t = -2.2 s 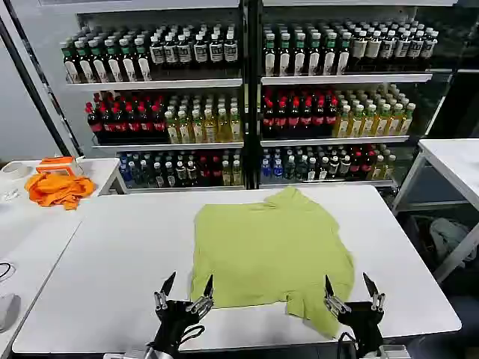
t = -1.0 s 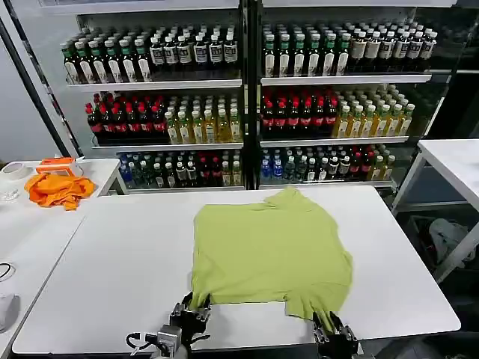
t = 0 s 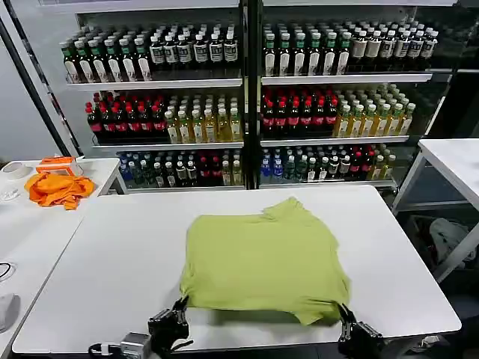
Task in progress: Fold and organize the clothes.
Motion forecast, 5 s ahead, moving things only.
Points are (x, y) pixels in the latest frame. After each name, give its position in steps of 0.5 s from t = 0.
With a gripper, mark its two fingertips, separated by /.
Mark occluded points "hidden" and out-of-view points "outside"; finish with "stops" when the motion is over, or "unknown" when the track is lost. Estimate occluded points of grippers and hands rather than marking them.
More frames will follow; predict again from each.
light green t-shirt: (266, 262) (263, 257) (263, 254) (263, 251) (263, 250) (263, 250) (263, 250) (263, 255) (260, 266) (257, 271) (255, 274)
robot's left gripper: (185, 297)/(186, 297) (187, 284)/(188, 284) (195, 273)/(196, 273) (192, 262)/(209, 265) (182, 262)/(208, 265) (187, 271)/(197, 272) (192, 276)/(193, 276) (193, 283)/(194, 283) (178, 300)/(190, 300) (154, 298)/(183, 300) (156, 273)/(183, 276)
robot's right gripper: (341, 298)/(341, 298) (336, 275)/(336, 275) (332, 261)/(332, 261) (310, 264)/(336, 255) (314, 273)/(341, 265) (321, 287)/(348, 283) (335, 288)/(335, 288) (335, 292)/(335, 292) (330, 303)/(345, 299) (325, 289)/(354, 281) (315, 252)/(341, 246)

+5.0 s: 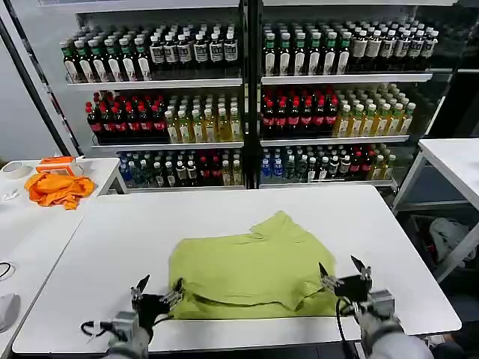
light green t-shirt: (255, 274) (255, 274) (255, 274) (254, 272) (251, 274) (250, 276) (249, 278) (248, 280) (248, 288) stops
robot's left gripper: (156, 273)/(183, 276) (167, 251)/(192, 253) (171, 244)/(194, 245) (186, 247)/(186, 247) (186, 247)/(186, 248) (185, 239)/(185, 239) (182, 243)/(183, 243) (181, 256)/(181, 256) (168, 272)/(194, 281) (162, 268)/(189, 276) (165, 281)/(186, 281)
robot's right gripper: (315, 252)/(341, 246) (295, 226)/(317, 222) (276, 222)/(296, 218) (278, 219)/(278, 219) (278, 219)/(278, 219) (282, 211)/(282, 211) (295, 216)/(295, 216) (302, 244)/(302, 244) (291, 264)/(315, 259) (295, 269)/(320, 264) (294, 278)/(319, 272)

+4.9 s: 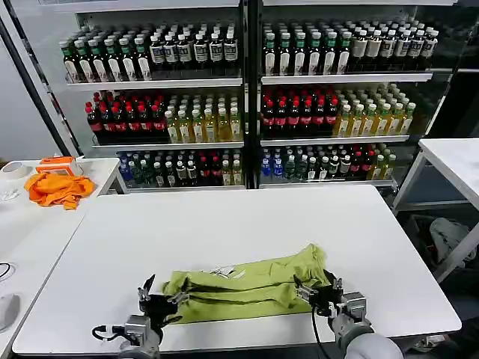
light green t-shirt: (249, 289) (239, 289) (229, 288) (207, 286) (177, 279) (198, 279) (206, 280) (208, 280) stops
robot's left gripper: (160, 278)/(188, 280) (178, 290)/(178, 290) (180, 290)/(180, 290) (129, 268)/(129, 268) (117, 246)/(118, 246) (192, 257)/(193, 257) (221, 258)/(247, 260) (224, 247)/(251, 251) (182, 244)/(209, 246) (179, 262)/(203, 262) (174, 266)/(197, 263)
robot's right gripper: (294, 276)/(319, 271) (293, 280)/(319, 275) (296, 280)/(322, 275) (301, 276)/(327, 271) (303, 277)/(329, 272) (306, 278)/(332, 273) (305, 276)/(331, 271) (302, 275)/(328, 271) (301, 275)/(327, 271) (304, 277)/(330, 272) (306, 278)/(332, 273)

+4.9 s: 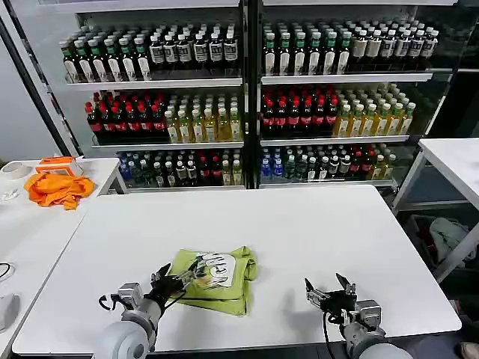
light green t-shirt: (210, 280) (213, 280) (219, 280) (203, 275) (193, 269) (201, 264) (209, 260) (228, 255) (251, 253) stops
robot's left gripper: (175, 265)/(197, 262) (187, 267)/(196, 264) (192, 264)/(193, 263) (190, 261)/(191, 261) (120, 232)/(120, 232) (129, 231)/(130, 231) (214, 244)/(214, 244) (260, 242)/(285, 247) (272, 221)/(297, 225) (206, 214)/(231, 215) (157, 225)/(184, 224)
robot's right gripper: (306, 278)/(332, 273) (308, 278)/(335, 274) (310, 278)/(337, 274) (311, 276)/(337, 272) (310, 274)/(337, 270) (308, 276)/(335, 273) (313, 273)/(340, 270) (312, 269)/(338, 265) (305, 263)/(331, 260) (291, 253)/(315, 253) (285, 242)/(285, 242)

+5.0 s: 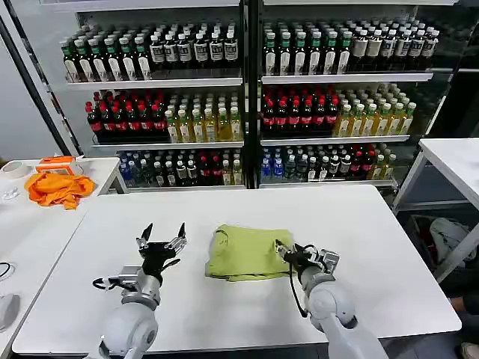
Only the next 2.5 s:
light green t-shirt: (251, 254) (256, 251) (261, 249) (266, 246) (271, 244) (272, 243)
robot's left gripper: (157, 225)/(184, 224) (146, 232)/(173, 231) (147, 234)/(174, 234) (148, 237)/(175, 237) (153, 242)/(180, 243) (157, 248)/(185, 250)
robot's right gripper: (285, 242)/(285, 242) (284, 235)/(284, 235) (298, 230)/(298, 230) (294, 218)/(316, 218) (309, 228)/(335, 225) (318, 245)/(348, 240)

